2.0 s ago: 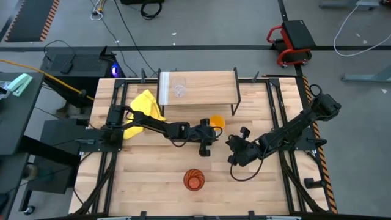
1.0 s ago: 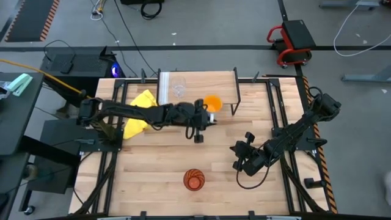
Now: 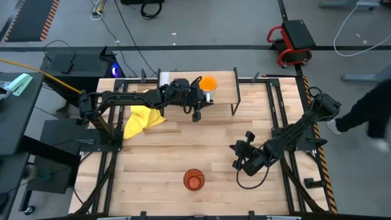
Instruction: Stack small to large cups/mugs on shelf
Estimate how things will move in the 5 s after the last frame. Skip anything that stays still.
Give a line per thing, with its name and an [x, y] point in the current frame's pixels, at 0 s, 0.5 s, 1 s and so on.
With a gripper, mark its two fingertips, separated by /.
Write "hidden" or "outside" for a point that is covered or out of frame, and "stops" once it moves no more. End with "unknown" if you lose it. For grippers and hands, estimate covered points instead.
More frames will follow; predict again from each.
robot's left gripper: [213, 102]/[213, 103] [210, 99]/[210, 100] [208, 98]/[209, 100] [208, 99]/[209, 101] [208, 98]/[208, 101] [208, 99]/[208, 102] [207, 97]/[208, 102] [207, 98]/[208, 103] [207, 98]/[208, 104] [205, 97]/[207, 102] [203, 97]/[206, 103]

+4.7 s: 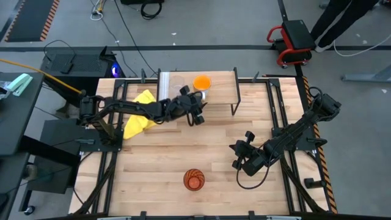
robot's left gripper: [204, 97]/[207, 102] [202, 96]/[205, 101] [202, 100]/[205, 105] [198, 105]/[202, 110] [187, 127]/[190, 131] [167, 123]/[170, 126] stops
robot's right gripper: [230, 146]/[230, 146] [230, 146]/[230, 146] [230, 146]/[230, 146] [230, 146]/[230, 146] [222, 143]/[222, 143] [205, 117]/[205, 117] [205, 105]/[205, 105] [206, 99]/[206, 99] [206, 99]/[206, 99] [205, 104]/[205, 104] [209, 98]/[209, 98]

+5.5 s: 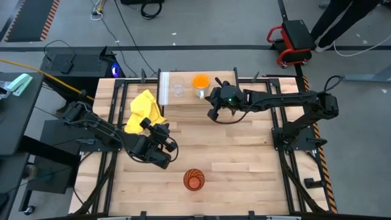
tall amber tumbler: [194, 180] [194, 180] [194, 180] [194, 180] [194, 180] [194, 180] [194, 180] [194, 180] [194, 180] [199, 177] [203, 175]
robot's left gripper: [169, 123]/[169, 124] [168, 123]/[169, 124] [168, 123]/[169, 124] [168, 123]/[169, 124] [168, 126]/[169, 126] [166, 148]/[167, 149] [172, 172]/[173, 175] [181, 179]/[182, 183] [186, 185]/[186, 189] [190, 180]/[191, 185] [194, 175]/[194, 180]
robot's right gripper: [206, 98]/[206, 98] [210, 105]/[210, 105] [227, 136]/[228, 135] [233, 141]/[233, 140] [225, 152]/[226, 152] [217, 164]/[217, 161] [214, 168]/[214, 163] [215, 172]/[215, 167] [216, 177]/[216, 172] [221, 178]/[221, 173] [218, 173]/[218, 168]

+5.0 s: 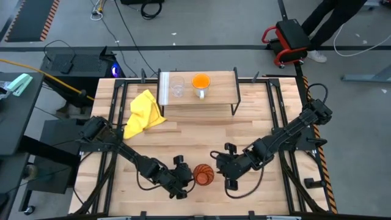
tall amber tumbler: [203, 175] [207, 173] [209, 172] [209, 172] [210, 172] [212, 173] [214, 173] [217, 172] [220, 165] [220, 147] [224, 117]
robot's left gripper: [194, 175]/[194, 180] [199, 167]/[200, 172] [200, 165]/[201, 169] [200, 165]/[201, 169] [200, 165]/[201, 170] [201, 165]/[201, 170] [201, 165]/[201, 170] [199, 165]/[199, 169] [195, 163]/[195, 166] [194, 163]/[194, 166] [190, 160]/[190, 163]
robot's right gripper: [218, 173]/[218, 168] [217, 162]/[218, 157] [217, 160]/[217, 155] [216, 165]/[216, 159] [216, 165]/[217, 158] [216, 166]/[216, 160] [216, 165]/[216, 162] [216, 164]/[216, 164] [223, 155]/[223, 155] [223, 139]/[223, 139] [224, 104]/[225, 104]

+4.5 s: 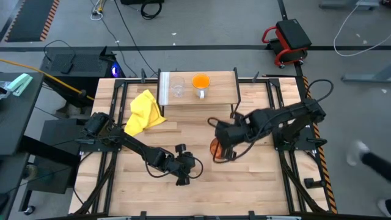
tall amber tumbler: [220, 147] [224, 117] [228, 87] [227, 77] [224, 79] stops
robot's left gripper: [194, 163]/[194, 166] [190, 160]/[190, 163] [187, 157]/[188, 160] [189, 149]/[189, 151] [189, 149]/[189, 150] stops
robot's right gripper: [223, 139]/[223, 139] [224, 104]/[225, 104] [234, 73]/[234, 72] [234, 69]/[234, 69] [231, 69]/[232, 69] [230, 70]/[232, 69] [231, 68]/[233, 66] [231, 64]/[232, 62] [236, 64]/[238, 63] [254, 81]/[255, 79] [252, 103]/[252, 101]

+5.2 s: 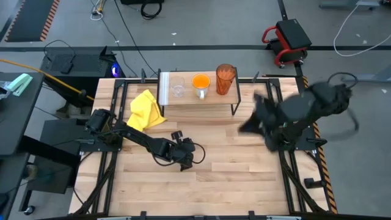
robot's left gripper: [191, 147]/[191, 148] [192, 152]/[192, 153] [199, 153]/[199, 155] [186, 133]/[186, 134] [160, 116]/[161, 118] [141, 104]/[142, 105] [133, 105]/[133, 106] [134, 126]/[133, 127] [132, 125]/[132, 126] [128, 122]/[128, 124] [125, 123]/[124, 125]
robot's right gripper: [242, 128]/[241, 125] [257, 191]/[255, 188] [255, 182]/[252, 179] [257, 165]/[254, 162] [264, 152]/[261, 149] [267, 149]/[264, 147] [265, 146]/[262, 143] [268, 162]/[266, 160] [290, 144]/[287, 141] [305, 138]/[302, 135] [302, 139]/[299, 137]

